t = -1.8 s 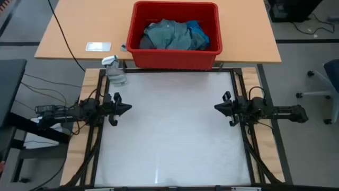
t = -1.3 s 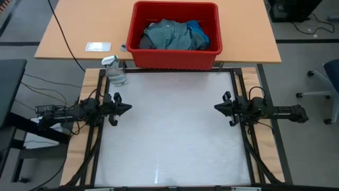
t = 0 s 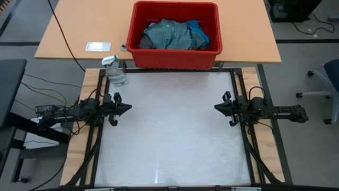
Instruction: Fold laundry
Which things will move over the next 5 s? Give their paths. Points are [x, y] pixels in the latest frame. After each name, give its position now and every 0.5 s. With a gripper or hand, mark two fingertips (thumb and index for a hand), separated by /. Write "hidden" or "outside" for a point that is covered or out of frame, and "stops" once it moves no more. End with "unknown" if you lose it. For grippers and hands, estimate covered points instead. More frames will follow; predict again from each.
hand on the left: outside outside outside outside outside [142, 165]/[135, 158] [150, 149]/[144, 142] [146, 143]/[143, 136] [147, 146]/[141, 140] [146, 144]/[140, 138] [145, 142]/[140, 136]
robot's left gripper: [132, 107]/[132, 108] [130, 99]/[130, 99] [113, 82]/[113, 82] [130, 66]/[131, 66] [144, 45]/[145, 46] [149, 34]/[154, 36] [153, 32]/[159, 35] [155, 33]/[156, 33] [154, 21]/[155, 22] [150, 31]/[156, 33] [153, 35]/[154, 35]
robot's right gripper: [214, 107]/[214, 106] [218, 102]/[217, 101] [235, 75]/[235, 74] [210, 60]/[211, 60] [197, 39]/[201, 39] [196, 33]/[201, 33] [197, 37]/[202, 37] [197, 37]/[202, 37] [199, 36]/[201, 37] [196, 37]/[202, 38] [198, 36]/[204, 37]

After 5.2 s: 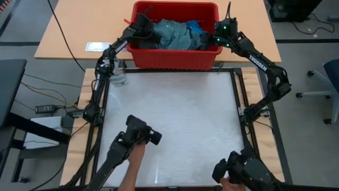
green patterned garment: [172, 36] [176, 34] [172, 38] [171, 57] [179, 72] [187, 141] [189, 147] [189, 147] [189, 147] [200, 147] [198, 125]
hand on the left: [145, 142]/[139, 136] [145, 155]/[140, 149] [139, 177]/[134, 175] outside outside outside outside outside outside outside outside
robot's left gripper: [154, 34]/[154, 34] [162, 20]/[162, 20] [167, 22]/[167, 22] [163, 66]/[163, 66] [180, 127]/[180, 127] [192, 139]/[193, 140] [186, 122]/[189, 126] [171, 116]/[173, 121] [166, 113]/[167, 118] [187, 109]/[185, 114] [189, 102]/[188, 107]
robot's right gripper: [199, 36]/[204, 37] [199, 38]/[200, 38] [194, 47]/[194, 47] [202, 59]/[202, 59] [207, 84]/[207, 84] [212, 104]/[213, 104] [203, 118]/[205, 115] [192, 127]/[196, 124] [188, 126]/[188, 126] [212, 125]/[212, 125] [206, 86]/[206, 85]

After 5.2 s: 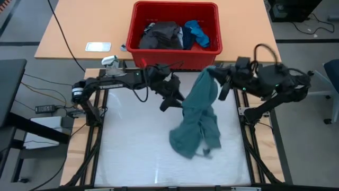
green patterned garment: [198, 116] [197, 102] [197, 99] [198, 103] [188, 100] [168, 93] [171, 98] [182, 107] stops
robot's left gripper: [185, 102]/[183, 107] [182, 92]/[183, 100] [183, 88]/[185, 95] [190, 101]/[190, 108] [170, 94]/[170, 94] [136, 72]/[136, 72] [155, 98]/[155, 98] [152, 98]/[156, 101] [153, 131]/[154, 137] [156, 138]/[153, 144] [167, 139]/[167, 139]
robot's right gripper: [208, 68]/[208, 67] [213, 63]/[213, 63] [217, 69]/[217, 68] [218, 70]/[218, 70] [219, 76]/[219, 76] [207, 52]/[208, 52] [216, 79]/[216, 79] [210, 89]/[215, 85] [193, 124]/[196, 121] [186, 144]/[189, 140] [185, 150]/[189, 147]

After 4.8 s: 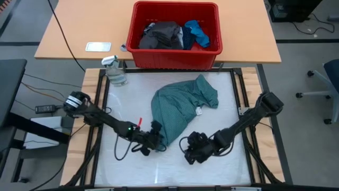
green patterned garment: [180, 108] [184, 111] [183, 111] [183, 111] [182, 111] [177, 110] [175, 118] [178, 132] [181, 146] stops
robot's left gripper: [163, 138]/[162, 142] [172, 120]/[172, 120] [161, 113]/[161, 113] [156, 112]/[156, 112] [151, 101]/[151, 101] [134, 90]/[134, 90] [136, 106]/[136, 106] [144, 160]/[144, 160] [146, 146]/[148, 150] [141, 131]/[144, 135] [147, 114]/[150, 119]
robot's right gripper: [185, 151]/[188, 147] [184, 144]/[187, 140] [181, 150]/[187, 146] [179, 154]/[184, 149] [195, 141]/[195, 141] [210, 106]/[210, 106] [209, 122]/[209, 122] [226, 167]/[225, 165] [205, 147]/[205, 138] [179, 113]/[182, 107] [193, 109]/[198, 105]

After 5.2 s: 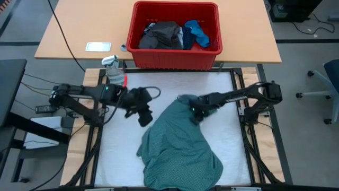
green patterned garment: [180, 148] [180, 149] [180, 149] [180, 149] [180, 149] [180, 149] [181, 150] [184, 150] [184, 151] [182, 145] [179, 139]
robot's left gripper: [150, 107]/[152, 112] [150, 109]/[152, 113] [146, 115]/[148, 118] [152, 114]/[154, 116] [152, 114]/[154, 116] [150, 115]/[152, 117] [151, 111]/[153, 114] [154, 116]/[157, 119] [162, 122]/[165, 126] [167, 125]/[167, 125] [160, 109]/[160, 110]
robot's right gripper: [198, 121]/[203, 116] [196, 125]/[201, 122] [191, 112]/[197, 108] [200, 129]/[203, 124] [186, 109]/[188, 104] [186, 111]/[186, 111] [192, 98]/[192, 98] [213, 142]/[213, 140] [208, 135]/[210, 131] [203, 123]/[206, 120] [197, 100]/[197, 100]

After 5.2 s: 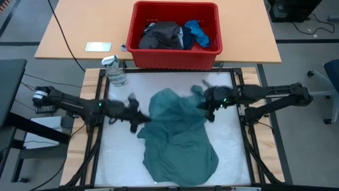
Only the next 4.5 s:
robot's left gripper: [152, 122]/[152, 122] [149, 133]/[150, 136] [162, 112]/[163, 116] [177, 114]/[177, 120] [176, 116]/[175, 119] [178, 111]/[178, 116] [175, 110]/[174, 117] [166, 114]/[166, 114] [143, 110]/[143, 110] [141, 111]/[141, 111]
robot's right gripper: [197, 110]/[197, 110] [192, 128]/[192, 127] [194, 123]/[194, 123] [193, 121]/[193, 121] [193, 120]/[193, 120] [192, 116]/[192, 115] [191, 115]/[191, 115] [190, 107]/[190, 106] [187, 103]/[189, 100] [190, 111]/[190, 107]

